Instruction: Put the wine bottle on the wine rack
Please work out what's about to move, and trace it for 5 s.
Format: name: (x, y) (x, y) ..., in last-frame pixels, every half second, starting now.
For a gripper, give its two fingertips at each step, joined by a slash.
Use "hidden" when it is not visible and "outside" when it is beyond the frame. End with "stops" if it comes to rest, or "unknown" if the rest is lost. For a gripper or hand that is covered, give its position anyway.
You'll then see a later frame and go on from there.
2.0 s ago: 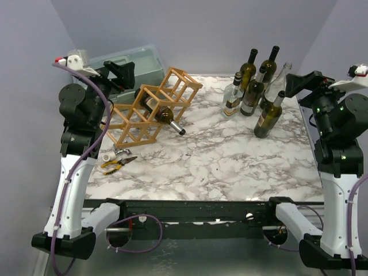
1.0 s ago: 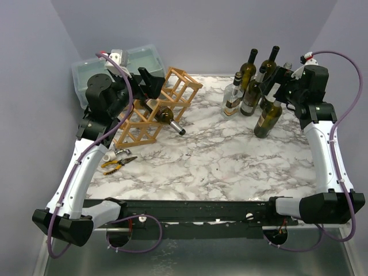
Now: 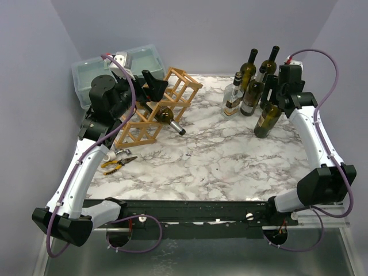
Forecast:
green wine bottle with tan label: (269, 117) (266, 118) (260, 121) (241, 128) (233, 129) (231, 127) (231, 126) (231, 125) (231, 123) (225, 121) (218, 122)
robot's left gripper: (147, 79)/(167, 81) (149, 80)/(169, 83) (155, 83)/(174, 86) (165, 88)/(183, 93) (197, 108)/(214, 119) (206, 125)/(222, 139) (213, 122)/(229, 138) (217, 121)/(231, 136) (218, 119)/(229, 132) (215, 112)/(222, 127) (210, 109)/(211, 124)
robot's right gripper: (268, 97)/(288, 101) (273, 101)/(279, 102) (266, 105)/(272, 106) (250, 110)/(255, 111) (245, 111)/(250, 113) (243, 111)/(248, 113) (240, 112)/(245, 113) (241, 111)/(245, 112) (242, 110)/(247, 111) (246, 110)/(263, 111) (254, 118)/(273, 117)

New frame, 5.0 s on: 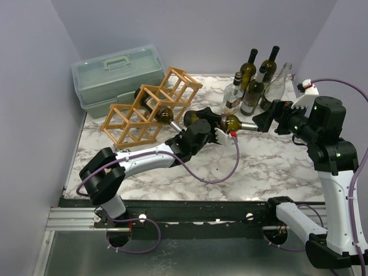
green wine bottle with tan label: (218, 122) (211, 127) (206, 130) (204, 133) (205, 133) (220, 123) (214, 126) (201, 125) (193, 124) (190, 123) (184, 119)
robot's left gripper: (210, 109)/(212, 124) (207, 112)/(206, 127) (204, 115)/(201, 130) (205, 118)/(202, 133) (204, 119)/(200, 134) (206, 112)/(206, 133) (172, 71)/(196, 91) (144, 81)/(171, 90) (142, 81)/(169, 90) (143, 82)/(169, 91) (144, 83)/(170, 92)
robot's right gripper: (254, 117)/(274, 117) (233, 138)/(247, 133) (224, 151)/(234, 145) (222, 154)/(230, 148) (223, 154)/(226, 151) (235, 147)/(240, 144) (227, 148)/(232, 146) (210, 144)/(214, 142) (204, 144)/(208, 143) (200, 145)/(203, 143) (193, 138)/(197, 136)

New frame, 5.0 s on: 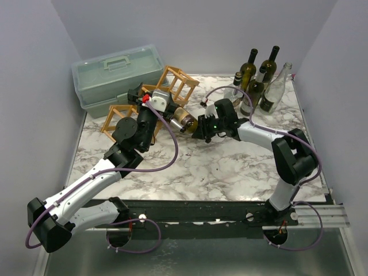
green wine bottle with tan label: (184, 118) (179, 115) (176, 113) stops
green wine bottle with brown and white label: (252, 94) (252, 94) (252, 94) (252, 94) (252, 94) (252, 94) (252, 94) (252, 94) (252, 94) (252, 94) (253, 113)
robot's left gripper: (144, 83)/(170, 92) (144, 83)/(170, 92) (144, 83)/(170, 92) (144, 83)/(170, 92) (144, 83)/(170, 92) (143, 85)/(169, 91) (146, 84)/(172, 92) (149, 85)/(175, 94) (150, 85)/(175, 95) (149, 85)/(175, 95) (154, 85)/(178, 96)
robot's right gripper: (193, 136)/(196, 135) (189, 131)/(192, 129) (185, 128)/(188, 126) (180, 126)/(186, 122) (187, 127)/(196, 122) (209, 107)/(225, 104) (256, 73)/(275, 78) (252, 71)/(270, 76) (250, 77)/(264, 80) (258, 78)/(263, 79) (262, 98)/(267, 99)

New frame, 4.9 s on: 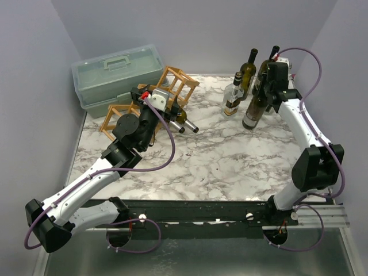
green wine bottle with brown and white label: (256, 107) (241, 132) (231, 140) (228, 143) (228, 141) (229, 140) (228, 139) (222, 141) (215, 144) (198, 141) (191, 145)
robot's left gripper: (151, 85)/(177, 95) (175, 95)/(197, 108) (207, 120)/(225, 134) (212, 129)/(230, 144) (214, 133)/(231, 149) (214, 131)/(230, 147) (217, 132)/(228, 147) (216, 133)/(223, 149) (210, 132)/(215, 149) (194, 126)/(196, 142) (191, 131)/(189, 147)
robot's right gripper: (262, 92)/(267, 93) (249, 114)/(254, 115) (241, 122)/(245, 124) (239, 124)/(242, 125) (237, 123)/(241, 124) (237, 122)/(240, 123) (238, 123)/(242, 124) (240, 126)/(251, 126) (244, 124)/(258, 120) (221, 146)/(230, 134) (211, 167)/(217, 153)

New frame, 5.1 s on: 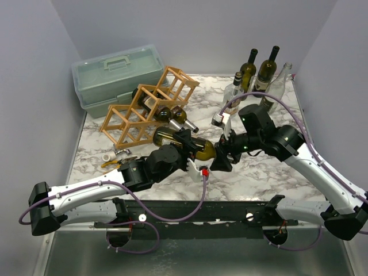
green wine bottle with brown and white label: (189, 145) (187, 146) (192, 137) (194, 143) (185, 149) (172, 147) (171, 145) (166, 144) (161, 141) (155, 137) (151, 134)
robot's left gripper: (190, 131)/(188, 147) (190, 133)/(187, 149) (187, 127)/(189, 148) (149, 85)/(173, 102) (130, 82)/(157, 90) (124, 82)/(152, 87) stops
robot's right gripper: (211, 167)/(217, 154) (210, 163)/(212, 160) (213, 160)/(216, 156) (215, 164)/(218, 160) (204, 168)/(207, 165) (189, 166)/(193, 164) (186, 165)/(190, 163) (180, 164)/(183, 161) (173, 161)/(177, 159) (165, 155)/(169, 152) (164, 154)/(168, 151)

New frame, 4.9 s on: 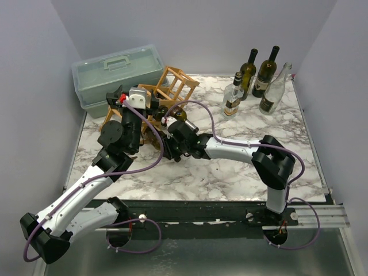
robot's right gripper: (164, 154)/(168, 151) (165, 152)/(169, 148) (164, 150)/(168, 146) (159, 147)/(166, 141) (165, 153)/(173, 146) (164, 151)/(168, 147) (164, 153)/(173, 145) (171, 135)/(185, 127) (168, 127)/(179, 121) (170, 129)/(174, 127) (174, 133)/(179, 131)

